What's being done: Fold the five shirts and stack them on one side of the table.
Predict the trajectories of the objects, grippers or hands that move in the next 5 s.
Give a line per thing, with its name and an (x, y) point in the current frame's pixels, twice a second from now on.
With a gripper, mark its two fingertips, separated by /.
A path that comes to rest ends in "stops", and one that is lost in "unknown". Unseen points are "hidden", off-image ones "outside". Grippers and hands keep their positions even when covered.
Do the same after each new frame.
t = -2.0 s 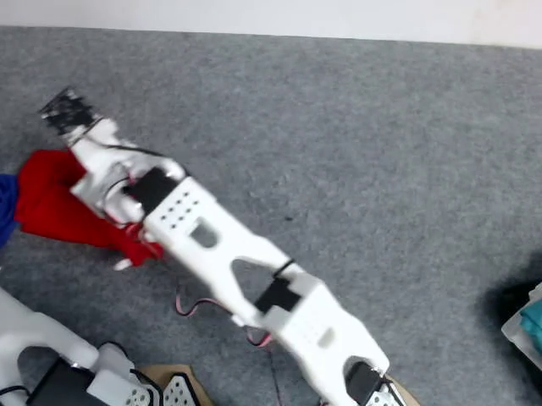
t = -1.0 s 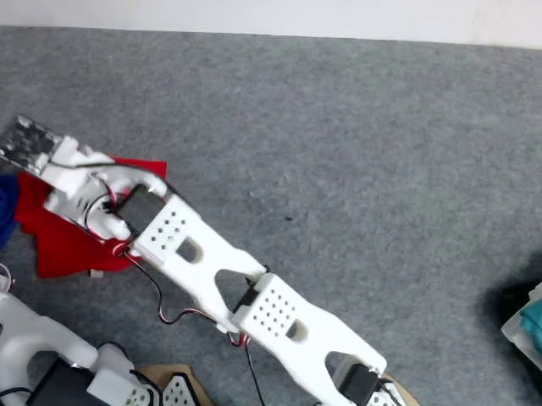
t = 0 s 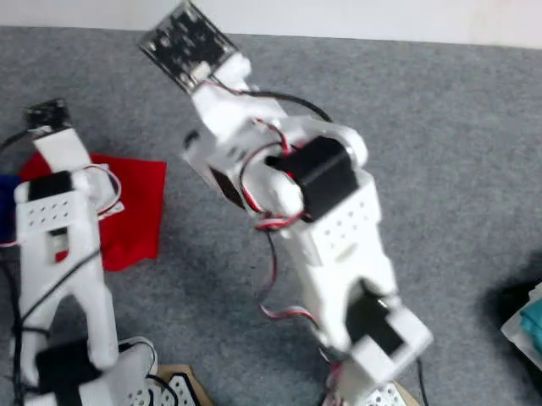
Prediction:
left gripper: (106, 190)/(91, 193) (119, 173)/(100, 178) (111, 179)/(94, 184) (84, 185)/(68, 190) (54, 207)/(40, 212) (49, 227)/(36, 232) (51, 228)/(35, 230) (28, 215)/(18, 220) (21, 196)/(11, 201) (16, 186)/(7, 191) (12, 182)/(4, 187)
right gripper: (190, 134)/(205, 129) (246, 204)/(257, 200) (247, 209)/(258, 206) (247, 213)/(258, 210) (245, 214)/(256, 211) (243, 213)/(255, 210) (242, 214)/(256, 210) (238, 218)/(260, 208) (235, 223)/(261, 212) (231, 222)/(260, 209) (226, 216)/(259, 202)

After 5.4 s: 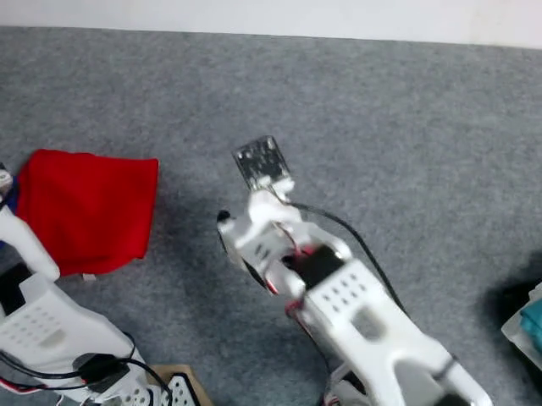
red shirt: (87, 210) (87, 210) (86, 211) (86, 212) (108, 211) (268, 178) (276, 178) (268, 178) (294, 175) (420, 172) (511, 230)
left gripper: (8, 179)/(2, 184) (7, 181)/(1, 186) (6, 182)/(1, 186) (8, 182)/(2, 186) (8, 179)/(2, 184) (15, 176)/(7, 181) (16, 176)/(8, 181) (20, 173)/(11, 178) (21, 172)/(12, 177) (27, 171)/(19, 176) (49, 165)/(39, 169)
right gripper: (222, 211)/(258, 196) (163, 191)/(192, 179) (134, 188)/(154, 178) (142, 186)/(148, 183) (171, 178)/(177, 175) (325, 149)/(331, 150) (325, 145)/(331, 145) (310, 153)/(316, 153) (339, 148)/(345, 149) (453, 123)/(459, 125) outside

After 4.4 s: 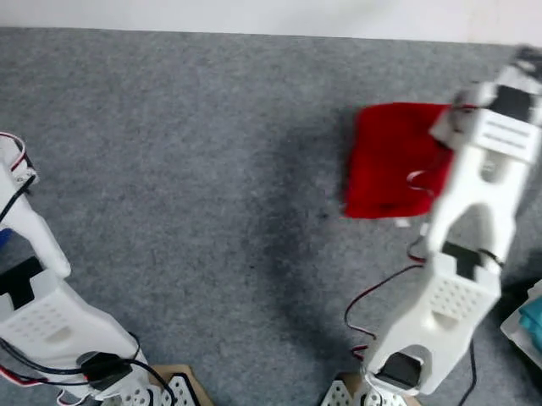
red shirt: (402, 161) (493, 218) (534, 292) (534, 330) stops
left gripper: (23, 172)/(14, 177) (45, 166)/(35, 170) (69, 157)/(59, 162) (100, 152)/(89, 156) (99, 146)/(88, 150) (76, 127)/(64, 131) outside outside outside outside outside
right gripper: (453, 123)/(459, 125) outside outside outside outside outside (419, 156)/(440, 159) (301, 225)/(315, 222) (276, 242)/(288, 238) stops

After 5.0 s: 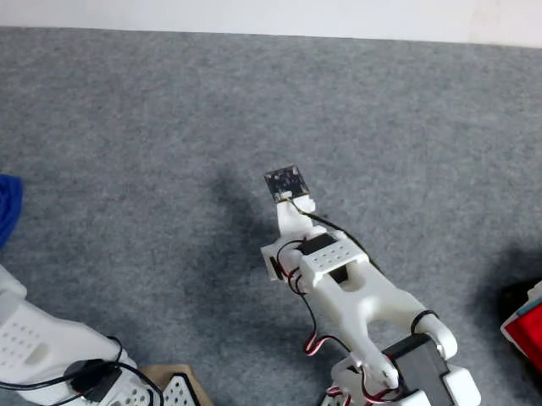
blue shirt with white logo: (7, 208) (7, 208) (17, 206) (82, 190) (128, 181) (132, 183) (132, 183) (132, 183) (132, 183) (132, 183) (133, 177)
left gripper: outside (2, 237)/(0, 240) (79, 179)/(74, 182) (219, 148)/(213, 148) (284, 104)/(244, 106) (190, 69)/(127, 84) (92, 78)/(36, 100) (67, 125)/(32, 137) (63, 145)/(37, 152) (69, 143)/(56, 148) (64, 119)/(57, 122)
right gripper: (277, 241)/(289, 237) (277, 241)/(289, 237) (277, 240)/(289, 236) (285, 235)/(297, 232) (291, 231)/(303, 229) (292, 231)/(304, 228) (292, 231)/(304, 228) (292, 231)/(304, 228) (292, 231)/(304, 228) (292, 231)/(304, 228) (298, 219)/(314, 219)

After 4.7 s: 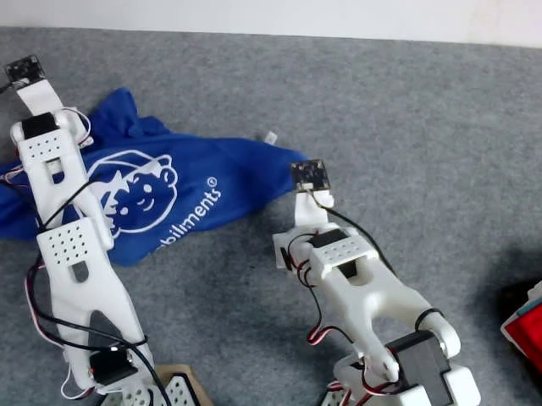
blue shirt with white logo: (132, 183) (134, 174) (135, 164) (133, 169) (130, 179) (130, 180) (130, 180) (130, 180) (131, 180) (137, 173) (146, 152)
left gripper: (71, 142)/(64, 145) (58, 103)/(52, 107) (46, 65)/(40, 68) (26, 83)/(21, 86) (19, 126)/(14, 129) (21, 130)/(16, 133) (18, 132)/(13, 135) (17, 132)/(12, 135) (20, 135)/(15, 138) (27, 126)/(22, 130) (33, 93)/(27, 96)
right gripper: (292, 231)/(304, 228) (302, 212)/(321, 213) (313, 192)/(339, 197) (292, 160)/(319, 166) (260, 131)/(285, 136) (248, 126)/(271, 130) (240, 129)/(259, 131) (244, 126)/(257, 127) (244, 128)/(253, 128) (252, 122)/(258, 122) (282, 96)/(288, 96)

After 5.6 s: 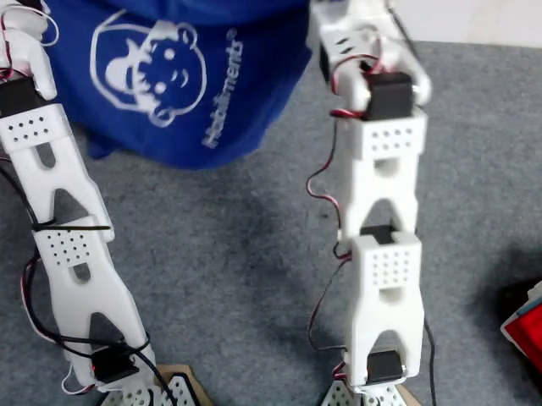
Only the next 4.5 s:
blue shirt with white logo: (169, 74) (169, 106) (174, 119) (183, 92) (180, 133) (171, 163) (170, 182) (171, 202) (170, 212) (171, 217)
left gripper: (30, 4)/(24, 7) (19, 4)/(13, 8) (25, 21)/(19, 24) (31, 22)/(25, 25) (40, 67)/(34, 70) (35, 97)/(29, 101) (48, 157)/(42, 160) (73, 248)/(65, 251) (79, 268)/(64, 276) (77, 223)/(40, 245)
right gripper: (324, 7)/(330, 5) (322, 32)/(329, 32) (333, 31)/(339, 30) (352, 25)/(358, 25) (322, 78)/(329, 78) (293, 140)/(299, 138) (291, 183)/(298, 181) (297, 217)/(304, 215) (305, 252)/(312, 248) (306, 262)/(313, 259)

